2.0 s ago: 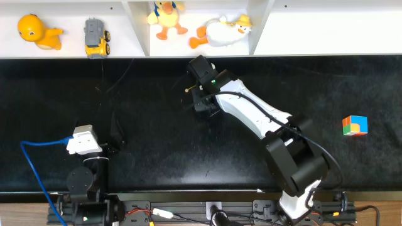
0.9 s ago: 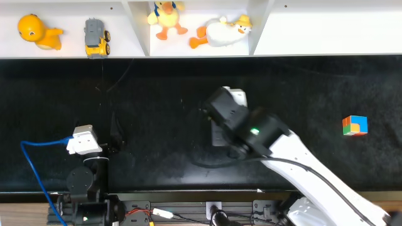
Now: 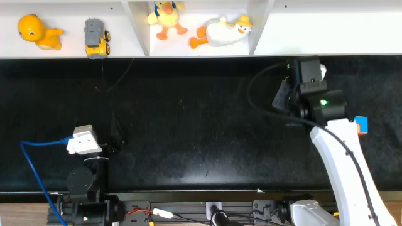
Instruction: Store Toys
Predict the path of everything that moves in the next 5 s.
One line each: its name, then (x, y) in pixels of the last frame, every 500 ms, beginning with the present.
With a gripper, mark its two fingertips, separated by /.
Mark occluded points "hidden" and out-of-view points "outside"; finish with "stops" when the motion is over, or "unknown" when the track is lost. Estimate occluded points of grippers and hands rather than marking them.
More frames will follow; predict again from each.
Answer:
yellow rattle drum: (298, 82) (291, 67) (288, 56) (292, 42) (294, 31) (294, 24) (294, 22) (293, 21) (290, 22) (286, 23) (286, 23)
robot's right gripper: (288, 99)/(288, 99) (284, 82)/(284, 82) (282, 72)/(282, 72) (290, 56)/(290, 56) (290, 45)/(290, 45) (288, 40)/(288, 40) (288, 37)/(288, 37) (287, 35)/(287, 35) (286, 35)/(289, 35) (282, 35)/(293, 35) (285, 50)/(300, 50)

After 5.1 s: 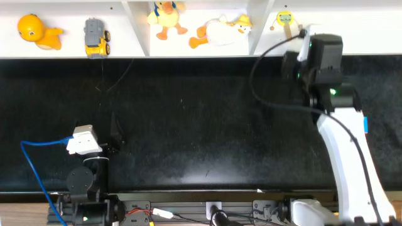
robot's right gripper: (284, 60)/(300, 61) (271, 106)/(303, 113) (310, 107)/(344, 125) (337, 111)/(371, 132) (337, 103)/(373, 120) (327, 102)/(361, 109) (345, 120)/(376, 133) (359, 121)/(391, 134) (349, 121)/(378, 130) (337, 117)/(366, 122) (336, 120)/(360, 125)

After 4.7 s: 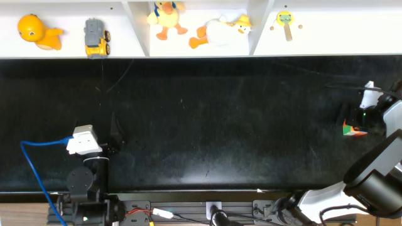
multicolored puzzle cube: (355, 126) (352, 125) (349, 125) (346, 124) (346, 115) hidden hidden hidden hidden (365, 33) (355, 26)
robot's right gripper: (336, 119)/(364, 125) (335, 118)/(356, 122) (338, 117)/(352, 120) (338, 116)/(350, 119) (337, 108)/(350, 111) (346, 85)/(361, 88) (380, 43)/(397, 45) (376, 42)/(392, 45) (374, 31)/(390, 34) (356, 25)/(371, 24) (345, 18)/(360, 16)

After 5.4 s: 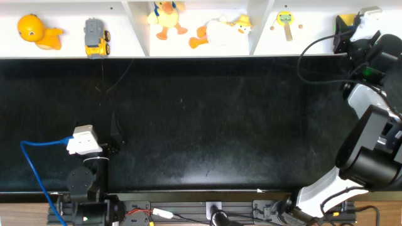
multicolored puzzle cube: (347, 25) (346, 25) (344, 27) (341, 30) stops
robot's right gripper: (339, 16)/(353, 14) (339, 15)/(353, 12) (335, 19)/(349, 17) (333, 22)/(347, 19) (323, 26)/(351, 21) (325, 27)/(357, 25) (332, 49)/(368, 54) (309, 73)/(341, 78) (270, 63)/(300, 55) (245, 48)/(276, 33) (251, 51)/(282, 34)

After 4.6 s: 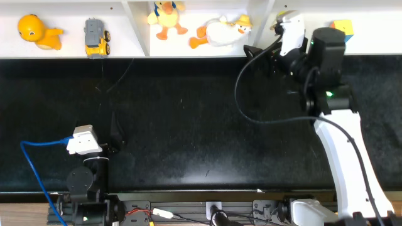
robot's right gripper: (245, 49)/(275, 32) (256, 54)/(287, 37) (268, 97)/(302, 84) (270, 111)/(305, 103) (276, 114)/(310, 111) (279, 112)/(312, 113) stops

